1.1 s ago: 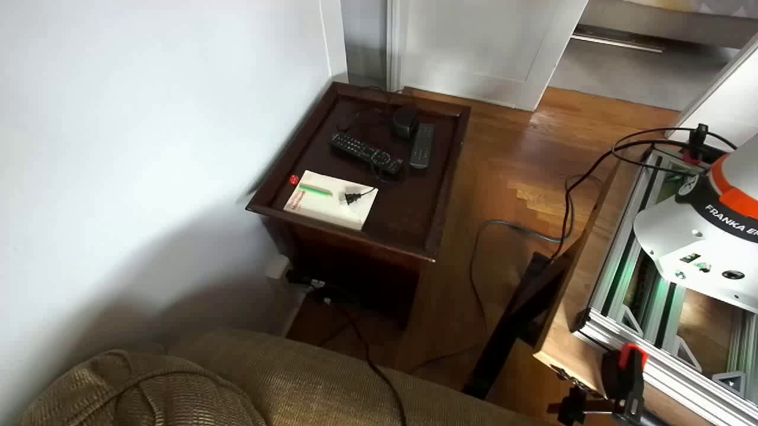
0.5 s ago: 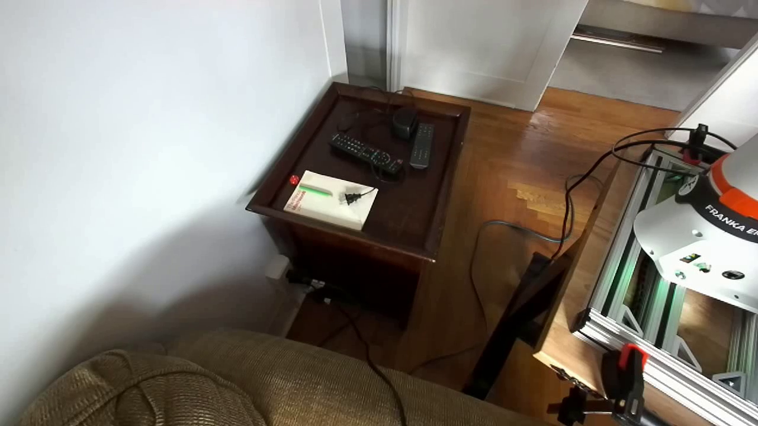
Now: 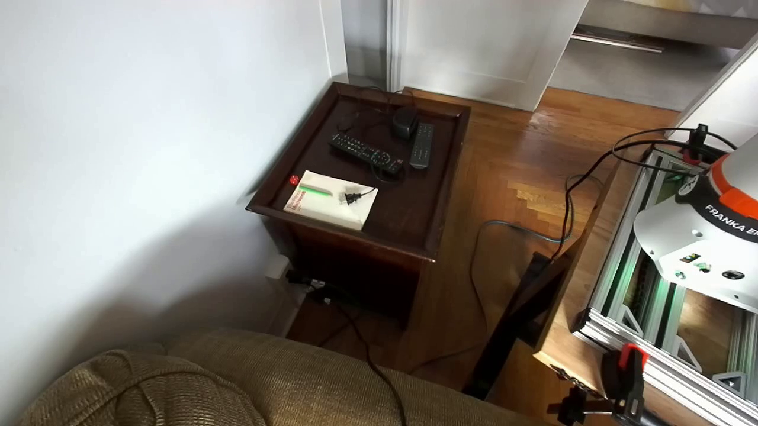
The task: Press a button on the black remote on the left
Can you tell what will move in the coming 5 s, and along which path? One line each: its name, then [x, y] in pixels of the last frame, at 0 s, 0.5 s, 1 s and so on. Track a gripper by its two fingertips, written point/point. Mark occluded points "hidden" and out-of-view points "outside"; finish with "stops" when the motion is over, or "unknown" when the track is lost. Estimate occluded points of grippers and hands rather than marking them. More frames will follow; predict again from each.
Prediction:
gripper: outside outside [463, 27]/[445, 52] [415, 70]/[398, 96] [382, 86]/[367, 112] [376, 87]/[362, 113] [376, 87]/[360, 113] [361, 110]/[350, 124] [354, 129]/[354, 130] [352, 137]/[352, 137] [346, 139]/[345, 139]

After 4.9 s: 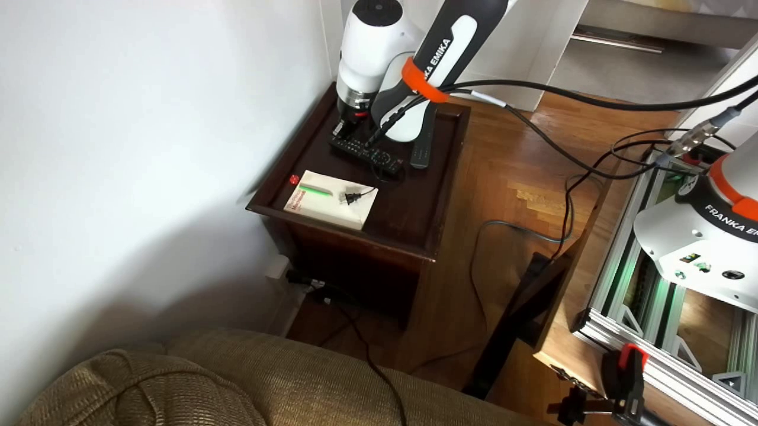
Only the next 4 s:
gripper: [347, 139]/[347, 139] [344, 140]/[344, 140] [344, 142]/[343, 142] [343, 143]/[343, 144] [343, 144]/[343, 144] [343, 144]/[343, 144] [342, 138]/[342, 138] [351, 107]/[346, 111] [381, 93]/[362, 114]

